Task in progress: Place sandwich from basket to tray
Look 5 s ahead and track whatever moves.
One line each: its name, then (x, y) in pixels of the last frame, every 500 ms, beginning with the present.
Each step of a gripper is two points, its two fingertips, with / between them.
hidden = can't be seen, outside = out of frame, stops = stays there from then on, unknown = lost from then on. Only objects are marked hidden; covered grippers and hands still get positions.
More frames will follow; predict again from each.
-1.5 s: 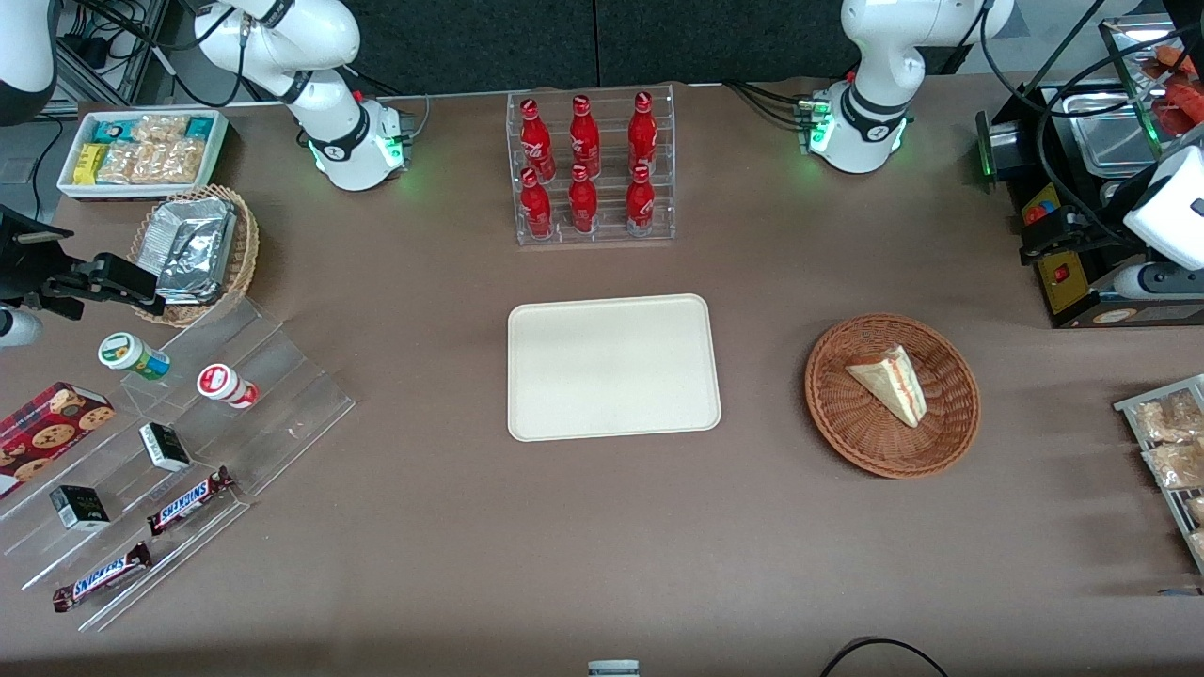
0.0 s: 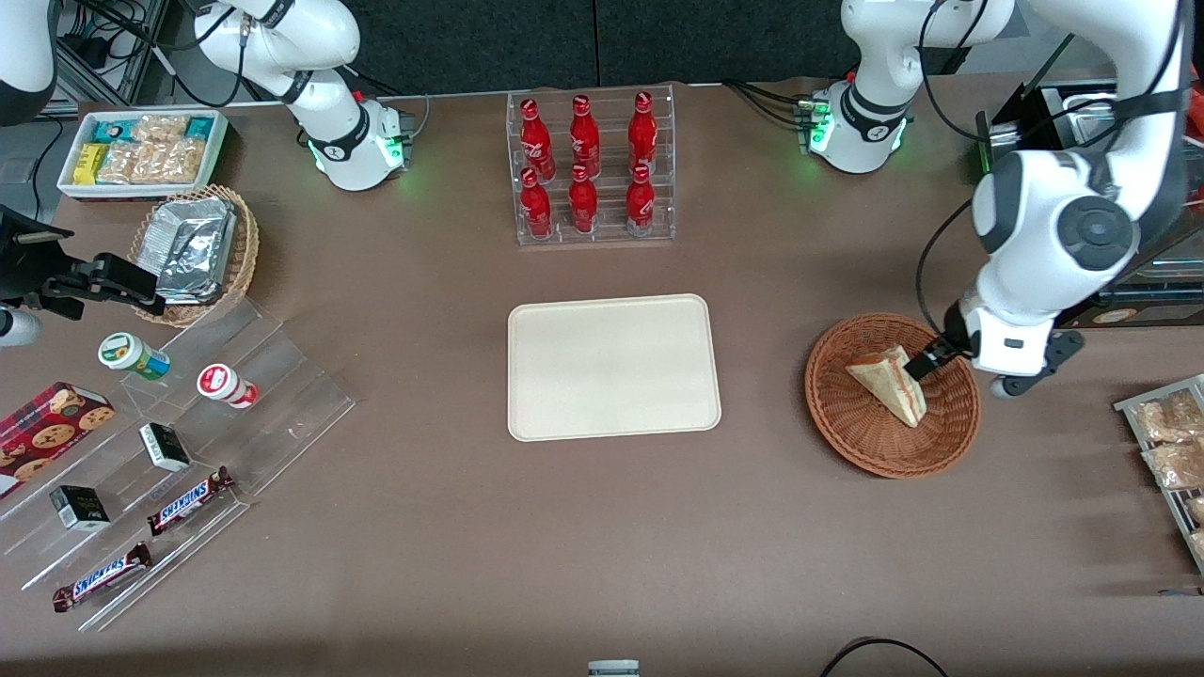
wrapped triangular sandwich: (890, 384) (890, 384) (890, 384) (890, 384) (888, 370) (865, 357) (739, 357) (613, 357) (604, 363) stops
gripper: (914, 373)/(957, 341) (891, 375)/(926, 341) (880, 379)/(913, 346) (879, 378)/(899, 358) (895, 365)/(904, 357) (855, 330)/(864, 325) (700, 322)/(709, 320) (607, 328)/(616, 327) (601, 343)/(610, 342) (595, 344)/(618, 342) (599, 352)/(650, 340)

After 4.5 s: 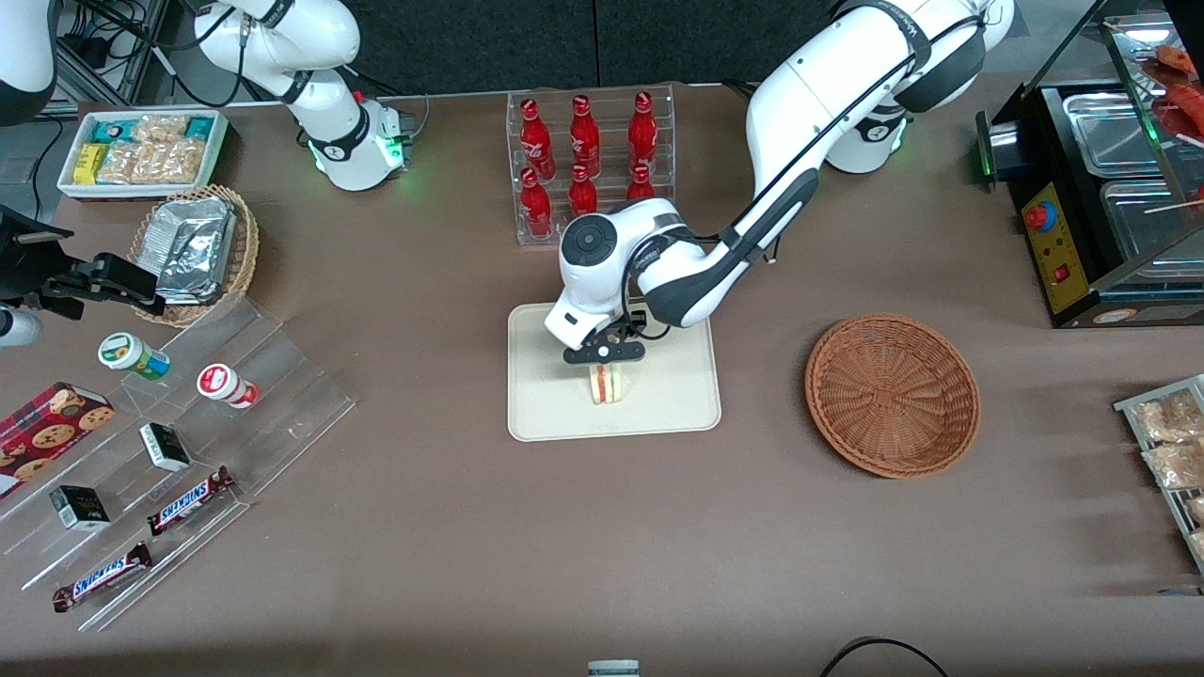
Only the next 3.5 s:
gripper: (594, 344)/(619, 342) (603, 354)/(655, 340) (721, 368)/(779, 338) (844, 358)/(910, 333) (919, 332)/(990, 321) (997, 266)/(1070, 261) (1001, 268)/(1076, 265) (1020, 261)/(1098, 257)

